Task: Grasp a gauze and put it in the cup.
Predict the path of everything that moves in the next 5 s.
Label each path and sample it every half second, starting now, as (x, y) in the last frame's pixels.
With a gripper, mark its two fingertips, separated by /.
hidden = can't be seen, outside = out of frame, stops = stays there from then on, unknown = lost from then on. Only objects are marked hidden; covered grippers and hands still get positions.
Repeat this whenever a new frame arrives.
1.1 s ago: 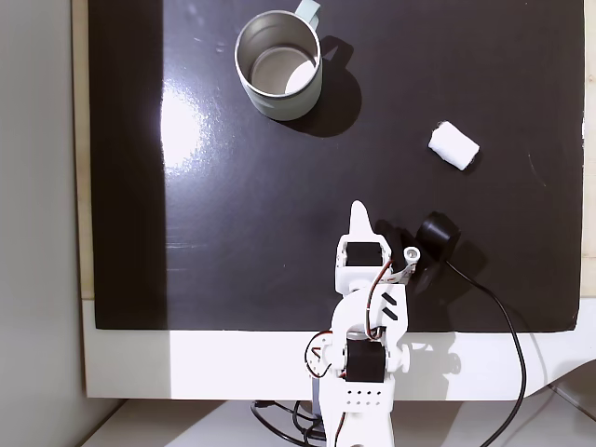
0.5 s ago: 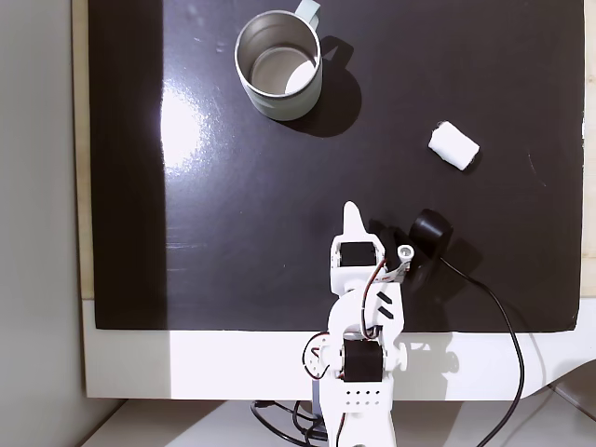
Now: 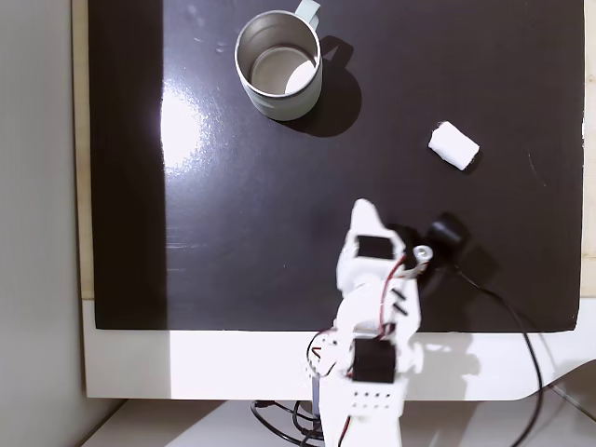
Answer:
white gauze roll: (453, 145) (453, 145) (453, 145) (453, 145) (453, 145) (431, 133) (392, 113) (354, 94) (285, 67) (275, 36) hidden
gripper: (366, 200)/(366, 200) (413, 176)/(424, 166) (430, 175)/(468, 141) (434, 174)/(471, 141) (441, 168)/(472, 139) (441, 166)/(448, 161) (452, 155)/(460, 148) (410, 125)/(417, 116) (302, 75)/(305, 66) (281, 45)/(282, 37) (252, 57)/(252, 49)

